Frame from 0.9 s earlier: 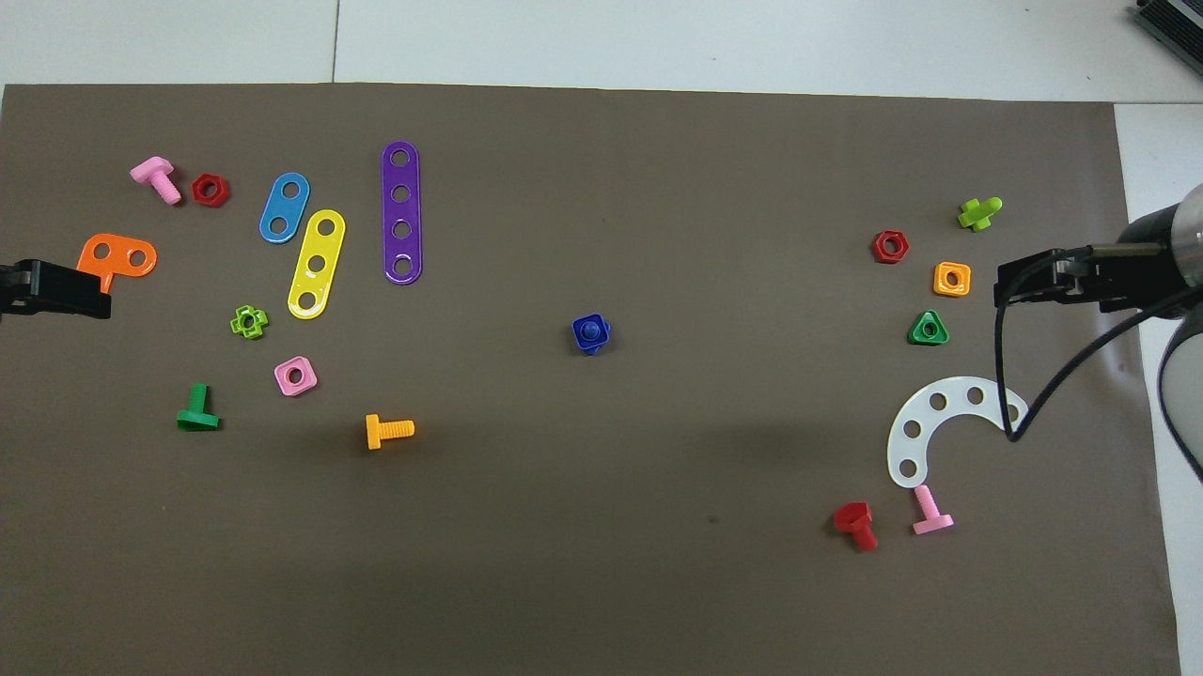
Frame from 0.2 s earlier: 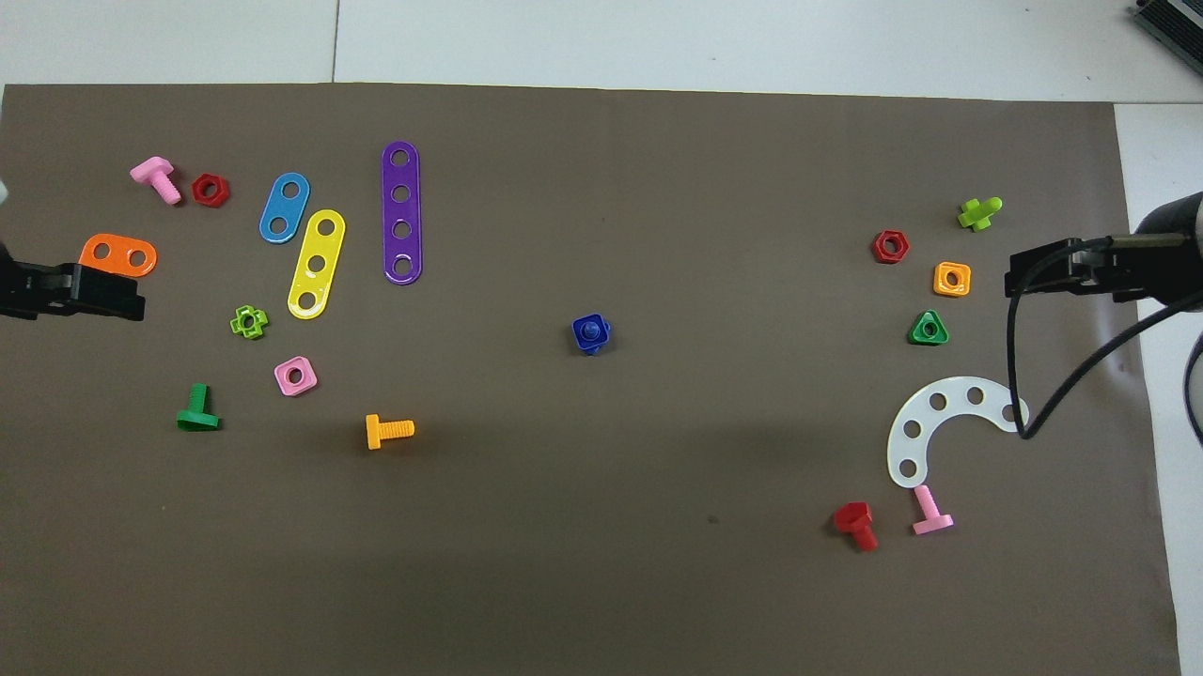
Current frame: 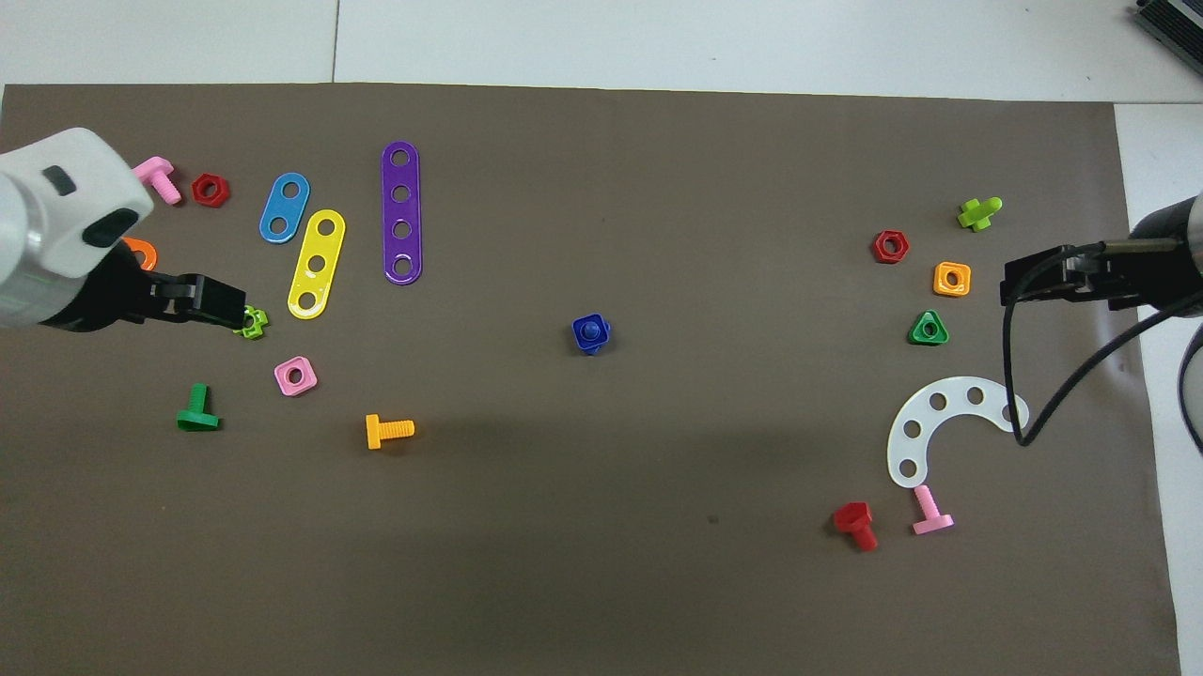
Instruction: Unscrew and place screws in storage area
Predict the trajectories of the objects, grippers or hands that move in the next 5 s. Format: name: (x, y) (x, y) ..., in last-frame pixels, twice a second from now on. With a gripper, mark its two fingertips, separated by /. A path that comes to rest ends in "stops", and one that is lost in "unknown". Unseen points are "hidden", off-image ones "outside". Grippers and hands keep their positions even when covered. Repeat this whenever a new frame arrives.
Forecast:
blue square nut: (590, 332) (590, 332) (590, 332) (590, 332) (590, 332) (590, 332) (588, 320) (484, 290) (383, 293) (383, 328) (383, 338)
robot's left gripper: (230, 315)/(135, 310) (460, 283)/(383, 297) (590, 278)/(526, 299) (606, 298)/(550, 315) (612, 322)/(567, 334) (602, 327)/(571, 335) (599, 312)/(565, 321) (476, 249)/(441, 257) (398, 286)/(364, 284) (391, 328)/(355, 322) (369, 323)/(304, 316)
robot's right gripper: (1110, 296)/(1008, 293) (1110, 299)/(1009, 296) (1116, 304)/(1015, 299) (1126, 304)/(1023, 299) (1132, 305)/(1029, 298) (1132, 305)/(1029, 298) (1134, 305)/(1031, 298) (1133, 302)/(1031, 296) (960, 288)/(872, 284) (751, 292)/(677, 287) (662, 297)/(595, 293)

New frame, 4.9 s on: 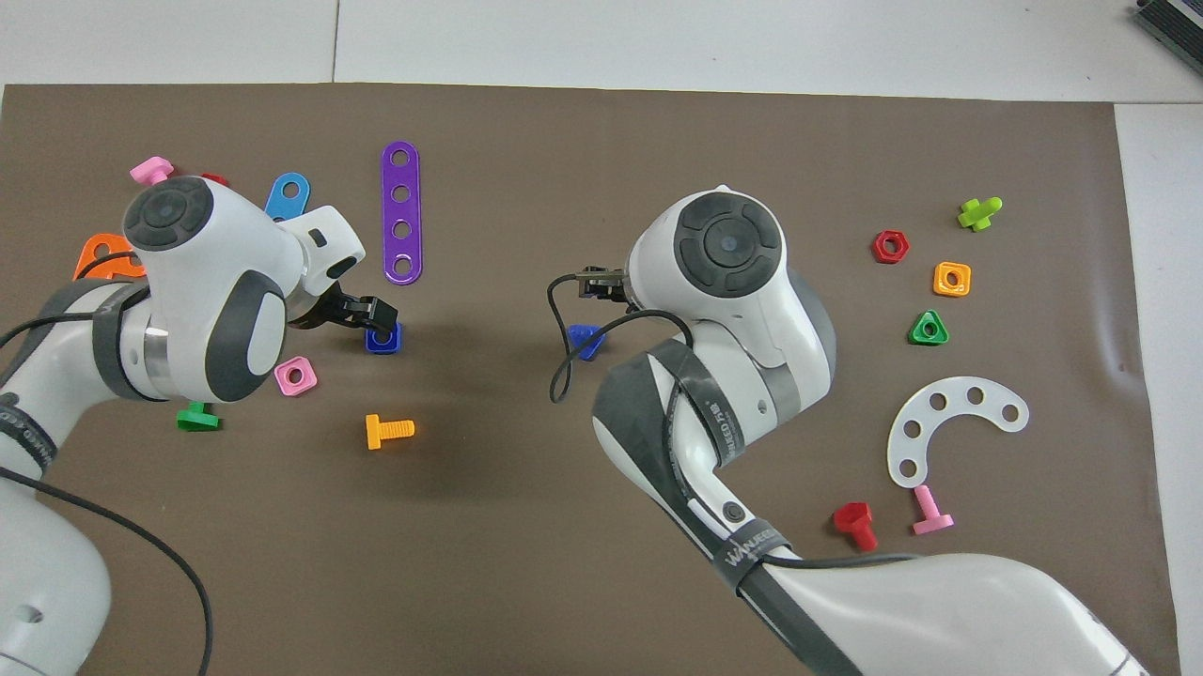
blue screw: (586, 340) (586, 340) hidden hidden hidden (658, 310) (744, 307) (823, 315) (852, 319) stops
robot's left gripper: (380, 324)/(315, 316) (244, 322)/(171, 322) (140, 325)/(47, 324) (80, 332)/outside (79, 332)/outside (79, 332)/outside (78, 332)/outside (30, 338)/outside outside (3, 270)/outside (25, 277)/outside
robot's right gripper: (672, 295)/(604, 291) (617, 317)/(560, 314) (615, 338)/(568, 338) (603, 332)/(571, 332) (595, 332)/(581, 332) (651, 303)/(637, 301) (793, 297)/(779, 295) (862, 308)/(848, 306) (903, 298)/(848, 291) (1004, 265)/(918, 253) (1085, 269)/(983, 256)

